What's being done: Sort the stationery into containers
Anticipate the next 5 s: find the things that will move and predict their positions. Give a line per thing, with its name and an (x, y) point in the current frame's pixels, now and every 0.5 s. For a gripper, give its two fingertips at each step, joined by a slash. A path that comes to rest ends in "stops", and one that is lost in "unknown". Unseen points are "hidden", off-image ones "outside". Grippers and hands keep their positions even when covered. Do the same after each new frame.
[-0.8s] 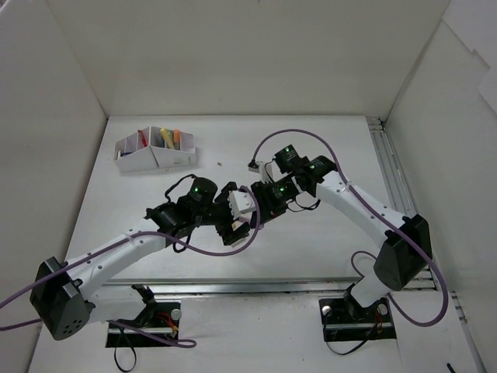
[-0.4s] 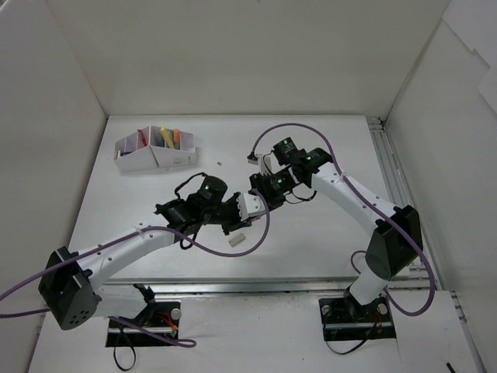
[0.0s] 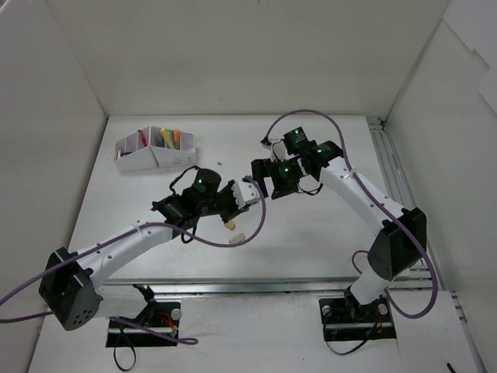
robot's left gripper: (246, 204)/(247, 206) (190, 144)/(193, 145) (174, 125)/(176, 125) (172, 127)/(174, 127) (173, 135)/(181, 134) (164, 125)/(188, 123) (186, 168)/(210, 166) (213, 216)/(237, 215) (223, 227)/(238, 226) (224, 226)/(236, 226) (231, 222)/(233, 222)
robot's right gripper: (250, 202)/(270, 199) (288, 174)/(313, 175) (301, 171)/(326, 174) (305, 178)/(329, 182) (304, 176)/(327, 179) (304, 178)/(327, 181) (306, 193)/(329, 195) (310, 202)/(333, 206) (316, 204)/(340, 209) stops

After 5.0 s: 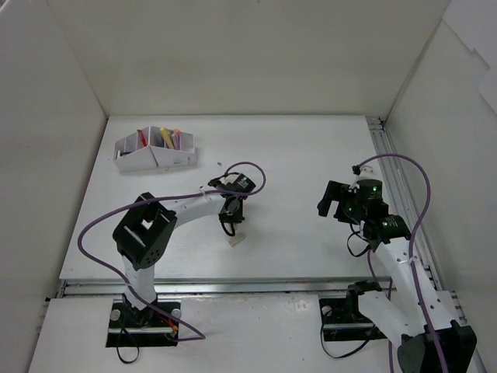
small tan eraser: (230, 225) (219, 180) hidden hidden hidden hidden (189, 150) (189, 150) (189, 150) hidden hidden
robot's left gripper: (231, 221)/(233, 221) (220, 195)/(223, 195) (198, 129)/(200, 129) (195, 131)/(198, 132) (189, 133)/(192, 134) (185, 140)/(203, 147) (219, 207)/(239, 223) (228, 235)/(242, 248) (232, 223)/(233, 225) (195, 131)/(197, 131) (185, 141)/(187, 141)

